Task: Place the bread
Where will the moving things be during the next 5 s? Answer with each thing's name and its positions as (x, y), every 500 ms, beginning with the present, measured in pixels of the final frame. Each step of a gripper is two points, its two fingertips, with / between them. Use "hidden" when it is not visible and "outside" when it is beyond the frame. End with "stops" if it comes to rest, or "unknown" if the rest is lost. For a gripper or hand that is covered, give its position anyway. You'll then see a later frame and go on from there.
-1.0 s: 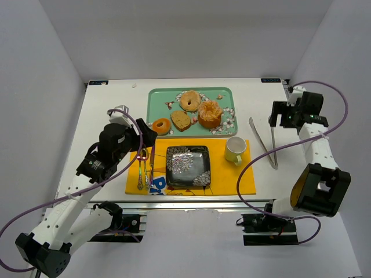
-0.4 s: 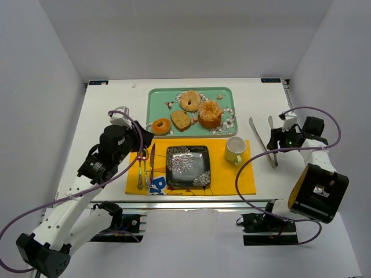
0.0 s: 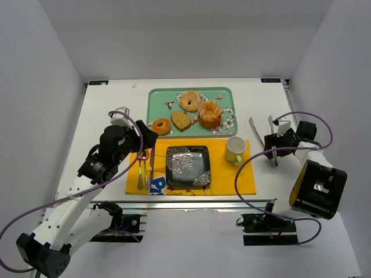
metal tongs: (267, 142) (266, 142) (267, 138) (235, 105) (193, 111) (175, 122) (173, 127) (174, 130) (175, 132) stops
robot's left gripper: (141, 137)/(156, 134) (141, 138)/(157, 135) (141, 138)/(157, 135) (140, 137)/(156, 134) (130, 140)/(146, 135) (127, 142)/(142, 137) stops
robot's right gripper: (264, 152)/(279, 147) (261, 148)/(275, 144) (268, 143)/(268, 143) (228, 109)/(230, 107) (190, 119)/(193, 114) (178, 129)/(181, 121) (178, 131)/(181, 122) (178, 134)/(181, 125) (179, 138)/(182, 131) (180, 136)/(182, 133) (179, 132)/(180, 129)

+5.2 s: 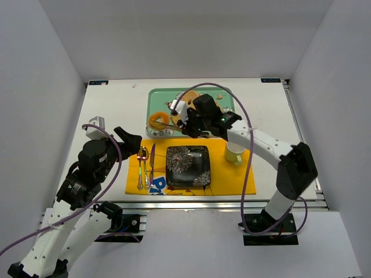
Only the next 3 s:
small orange bagel: (159, 121) (176, 148) (184, 160) stops
metal tongs: (179, 129) (199, 156) (205, 166) (209, 153) (244, 132) (273, 134) (272, 143)
robot's left gripper: (125, 142)/(140, 136) (125, 142)/(140, 136) (125, 142)/(141, 137) (125, 142)/(140, 136) (128, 139)/(144, 134) (134, 136)/(149, 132) (135, 136)/(150, 132)
robot's right gripper: (183, 132)/(184, 129) (207, 164)/(208, 161) (209, 173)/(212, 163) (207, 160)/(209, 152) (248, 121)/(251, 119) (272, 144)/(276, 144) (267, 147)/(283, 148)

